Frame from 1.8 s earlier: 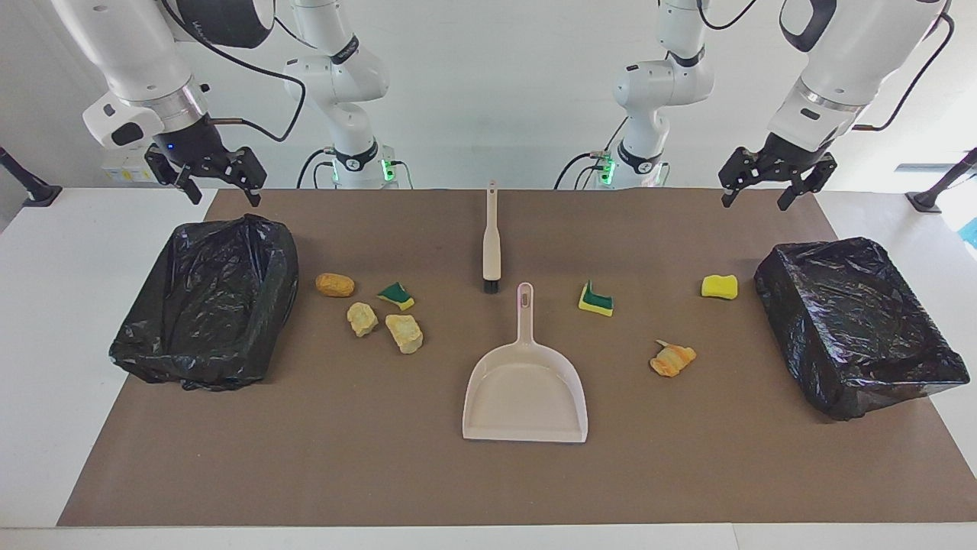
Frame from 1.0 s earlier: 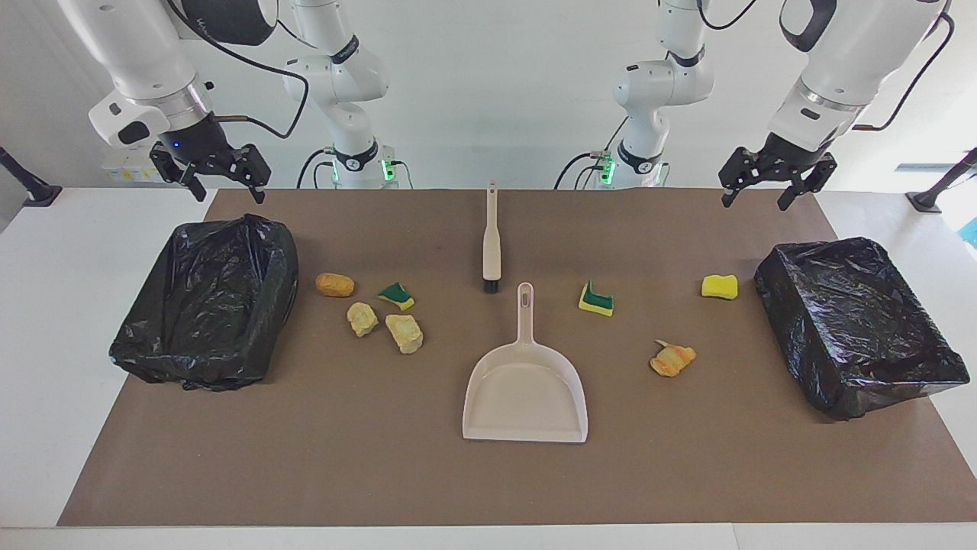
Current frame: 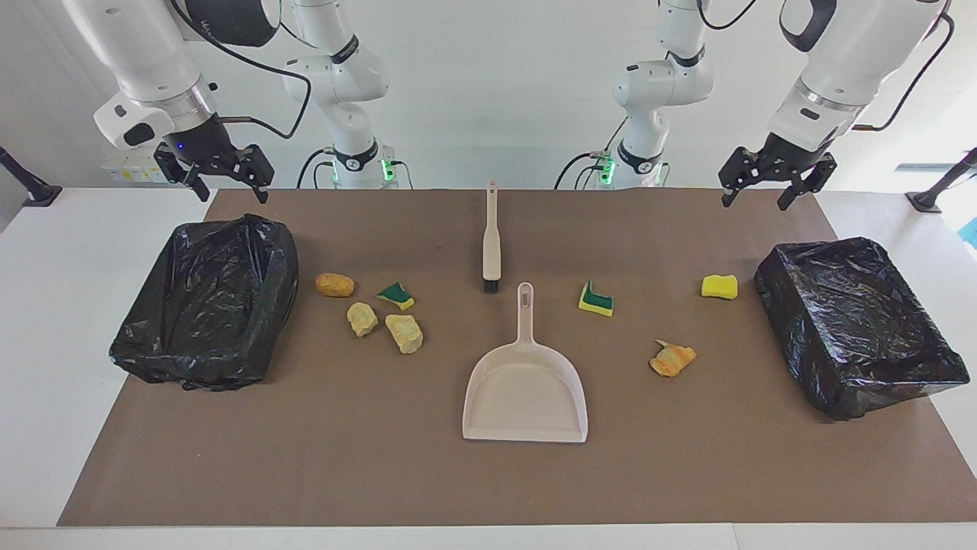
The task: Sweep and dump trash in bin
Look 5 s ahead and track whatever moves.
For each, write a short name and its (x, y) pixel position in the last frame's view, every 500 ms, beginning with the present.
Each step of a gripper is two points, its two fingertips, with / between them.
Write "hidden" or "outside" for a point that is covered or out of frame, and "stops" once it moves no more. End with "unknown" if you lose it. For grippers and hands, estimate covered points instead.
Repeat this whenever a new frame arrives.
beige hand brush: (492, 243) (492, 243) (492, 243) (492, 243) (492, 243) (492, 243) (491, 244) (517, 250) (584, 255) (641, 266) (712, 262)
robot's left gripper: (726, 203)/(778, 206) (692, 202)/(745, 208) (605, 207)/(653, 213) (540, 211)/(582, 218) (483, 217)/(520, 223) (470, 207)/(503, 213) (484, 215)/(494, 216) (505, 215)/(515, 215) (560, 216)/(571, 214) (635, 232)/(646, 227) (697, 234)/(706, 227)
robot's right gripper: (209, 197)/(263, 199) (210, 196)/(264, 197) (214, 196)/(267, 197) (219, 195)/(271, 196) (238, 198)/(290, 199) (266, 228)/(318, 228) (319, 248)/(367, 249) (340, 255)/(387, 258) (384, 276)/(430, 283) (454, 310)/(499, 319) (499, 315)/(542, 319)

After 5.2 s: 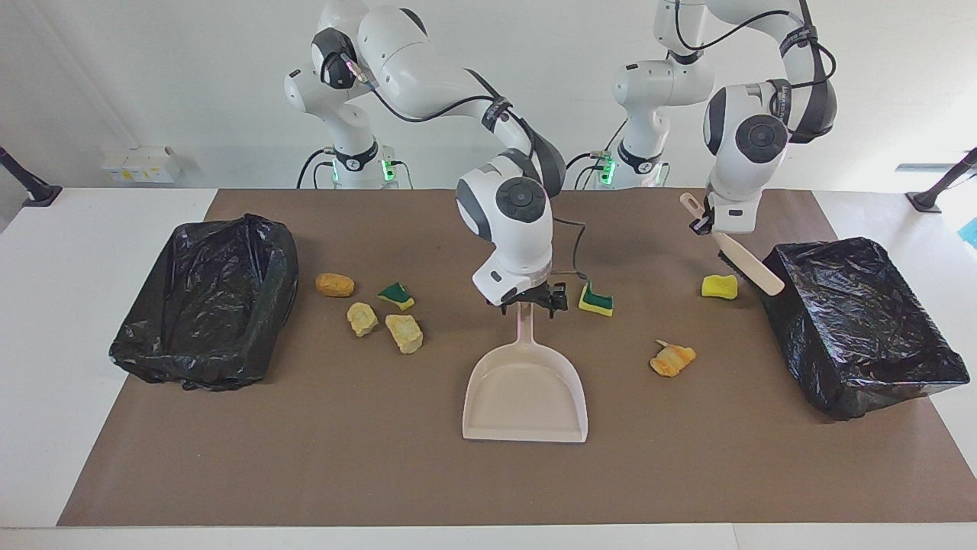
beige hand brush: (740, 257) (714, 254) (684, 292) (696, 307) (707, 311) (650, 301) (600, 278) (616, 279) (629, 283) (622, 333) (553, 299)
pale pink dustpan: (525, 383) (525, 383) (525, 383) (513, 376) (492, 360) (480, 331) (496, 313) (484, 311) (473, 310) (479, 278) (481, 279)
yellow sponge with green underside: (719, 286) (719, 281) (662, 310) (670, 318) (670, 318) (630, 303) (581, 279) (591, 290) (601, 299) (613, 328) (552, 295)
green and yellow sponge: (595, 301) (595, 301) (595, 301) (595, 301) (595, 301) (590, 296) (557, 275) (543, 267) stops
orange croissant piece: (672, 359) (672, 359) (672, 359) (672, 359) (672, 359) (625, 353) (601, 346) (598, 344) (598, 344) (590, 344) (524, 323)
robot's left gripper: (704, 230)/(712, 223) (675, 232)/(684, 227) (656, 256)/(666, 253) (678, 266)/(690, 263) (696, 269)/(708, 269) (654, 265)/(665, 268) (606, 237)/(616, 241) (615, 238)/(626, 241) (635, 265)/(647, 266) (619, 297)/(630, 298) (563, 266)/(573, 269)
robot's right gripper: (508, 311)/(551, 314) (511, 313)/(542, 315) (517, 315)/(531, 315) (510, 315)/(524, 314) (428, 286)/(442, 278) (401, 301)/(407, 288) (429, 310)/(430, 297) (421, 312)/(422, 299) (404, 283)/(407, 270) (417, 265)/(419, 254) (417, 265)/(420, 254)

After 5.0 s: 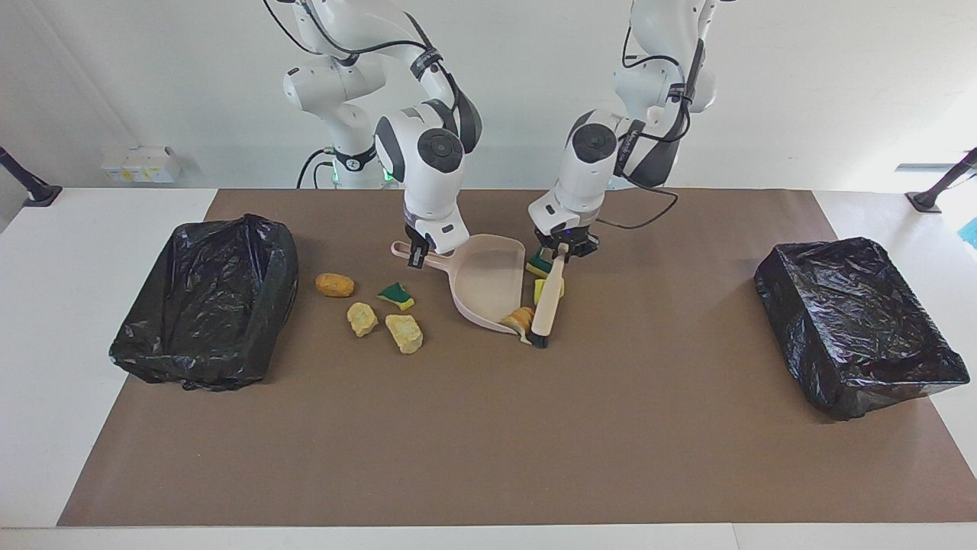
beige hand brush: (548, 296) (521, 276) (536, 267) (581, 241) (569, 243) (541, 248) (507, 254) (500, 264) (519, 266) (539, 263) (556, 262)
pale pink dustpan: (481, 280) (479, 280) (477, 280) (472, 282) (472, 280) (471, 280) (469, 280) (468, 280) (461, 284) (451, 292) (420, 296)
yellow sponge with green underside: (547, 292) (519, 270) (530, 265) (561, 250) (549, 253) (531, 257) (490, 266) (484, 275) (486, 277) (481, 281) (453, 286)
green and yellow sponge: (540, 266) (542, 258) (542, 257) (539, 255) (525, 255) (517, 259) (478, 264) (460, 273) (460, 279) (454, 283) (424, 285)
orange croissant piece: (519, 321) (493, 307) (491, 306) (489, 307) (492, 303) (491, 304) (488, 304) (486, 306) (480, 310) (468, 318) (431, 325)
robot's left gripper: (558, 262)/(568, 265) (523, 234)/(533, 237) (531, 224)/(541, 221) (551, 219)/(557, 212) (534, 216)/(542, 211) (515, 218)/(524, 215) (486, 220)/(496, 219) (481, 229)/(491, 228) (488, 229)/(498, 229) (514, 223)/(525, 221) (540, 221)/(550, 220)
robot's right gripper: (417, 265)/(420, 254) (416, 266)/(419, 254) (414, 275)/(415, 263) (408, 279)/(409, 267) (408, 282)/(408, 270) (407, 282)/(407, 270) (406, 282)/(406, 270) (406, 282)/(406, 270) (402, 283)/(403, 271) (382, 290)/(383, 278) (341, 284)/(346, 271)

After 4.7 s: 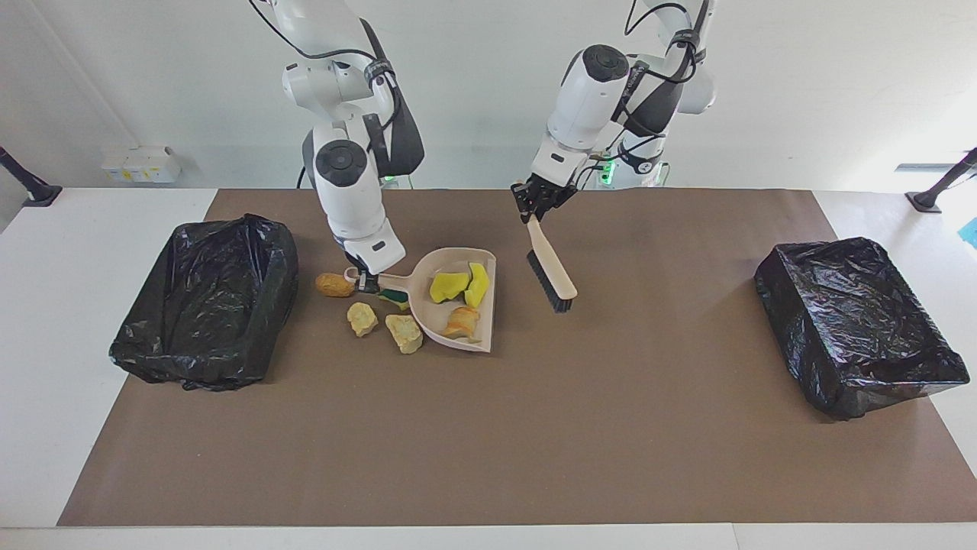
beige hand brush: (548, 263) (564, 261) (526, 236) (513, 229) stops
pale pink dustpan: (446, 296) (395, 296) (238, 278) (152, 273) (113, 270) (115, 265) (114, 262) (118, 249) (131, 232) (184, 247) (288, 295)
yellow sponge with green underside: (476, 284) (430, 287) (270, 274) (189, 273) (157, 272) (164, 268) (182, 290) (187, 298) (187, 298) hidden hidden
green and yellow sponge: (449, 286) (400, 284) (241, 264) (160, 258) (127, 258) (132, 255) (160, 269) (181, 273) (195, 269) hidden hidden
orange croissant piece: (461, 322) (403, 328) (231, 312) (146, 306) (119, 306) (179, 319) (217, 319) (224, 318) (224, 318) hidden hidden
robot's left gripper: (523, 222)/(534, 221) (542, 219)/(553, 218) (506, 199)/(516, 199) (499, 196)/(511, 196) (510, 216)/(545, 213) (568, 245)/(608, 244) (648, 260)/(692, 264) (703, 241)/(750, 245) (729, 225)/(778, 227) (733, 225)/(782, 227) (726, 214)/(777, 218)
robot's right gripper: (374, 290)/(377, 277) (277, 267)/(286, 254) (133, 232)/(147, 220) (54, 212)/(71, 203) (29, 208)/(46, 199) (27, 202)/(43, 192) (16, 201)/(31, 190) (25, 186)/(40, 175) (28, 162)/(46, 151) (98, 170)/(116, 162) (258, 210)/(277, 207)

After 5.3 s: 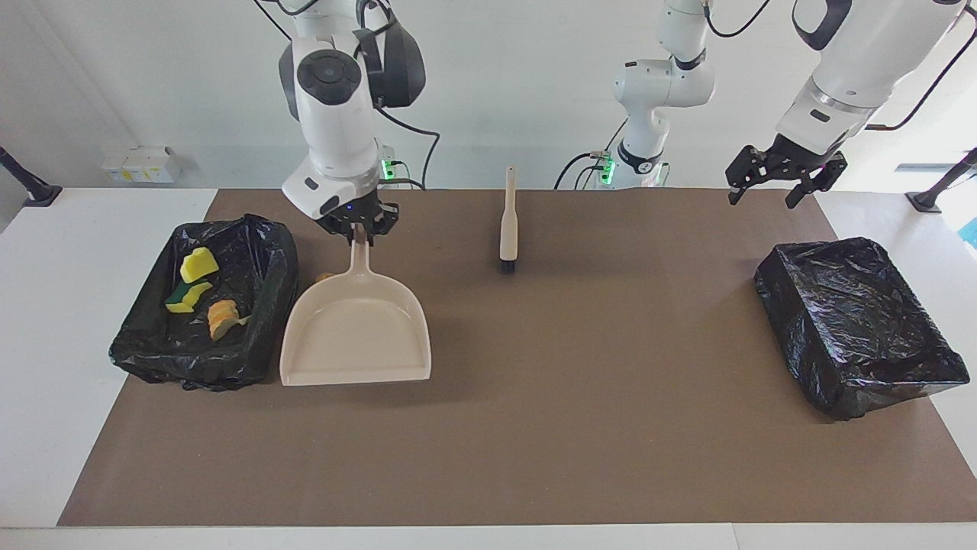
beige hand brush: (508, 228) (508, 228) hidden hidden hidden (508, 228) (508, 228) (508, 228) (508, 228) (497, 224) (448, 211)
pale pink dustpan: (356, 324) (422, 355) (522, 381) (527, 388) stops
robot's left gripper: (735, 202)/(788, 204) (741, 199)/(793, 201) (735, 197)/(786, 199) (733, 196)/(784, 199) (734, 201)/(785, 203) (719, 215)/(770, 218) (652, 261)/(702, 262) (563, 301)/(609, 300) (516, 310)/(560, 312) (506, 323)/(548, 323) (511, 320)/(549, 320)
robot's right gripper: (346, 239)/(363, 239) (458, 296)/(474, 296) (521, 308)/(536, 309) (522, 319)/(536, 320) (500, 294)/(544, 296) (486, 213)/(529, 216) (485, 185)/(521, 188) (490, 187)/(525, 190) (498, 193)/(523, 195) (507, 196)/(517, 196) (461, 171)/(472, 173)

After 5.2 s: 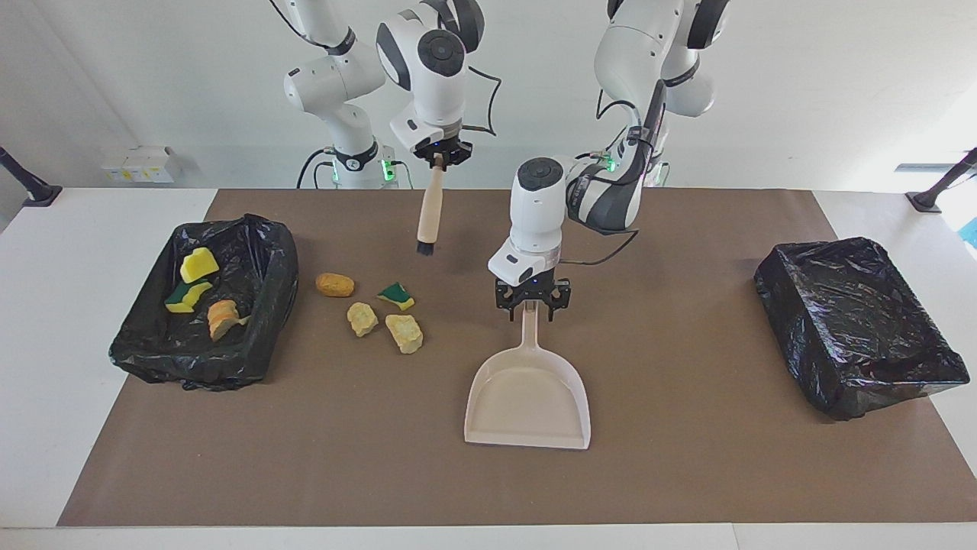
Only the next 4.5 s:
beige hand brush: (430, 206) (339, 227) (319, 235) (325, 248) (363, 267) (379, 273) (349, 274) (363, 288) (405, 288) (441, 292)
pale pink dustpan: (528, 388) (528, 388) (533, 391) (549, 395) (569, 392) (558, 362) (537, 320) (530, 312) (524, 312) (521, 313)
golden brown nugget: (334, 284) (334, 284) (334, 284) (343, 287) (377, 298) (413, 308) (411, 307) (416, 306) (438, 301) (465, 298)
small green and yellow sponge wedge: (395, 295) (395, 295) (395, 295) (395, 295) (410, 294) (438, 292) (438, 292) (440, 290) (447, 283) (458, 279)
small pale yellow food chunk: (362, 318) (362, 318) (362, 318) (362, 318) (365, 322) (372, 330) (372, 330) (381, 330) (415, 328) (456, 331)
large pale yellow food chunk: (405, 333) (405, 333) (405, 333) (405, 333) (406, 334) (408, 335) (408, 335) (413, 334) (437, 335) (472, 343)
robot's left gripper: (511, 320)/(548, 320) (516, 317)/(543, 317) (523, 319)/(538, 319) (549, 324)/(564, 325) (605, 313)/(619, 319) (612, 296)/(621, 308) (603, 285)/(608, 297) (598, 281)/(603, 293) (592, 282)/(597, 293) (589, 285)/(594, 296)
robot's right gripper: (435, 166)/(446, 168) (349, 181)/(360, 185) (327, 192)/(338, 196) (329, 207)/(340, 210) (380, 229)/(391, 229) (374, 221)/(385, 221) (329, 235)/(341, 235) (351, 249)/(363, 248) (393, 248)/(404, 246) (435, 251)/(445, 249)

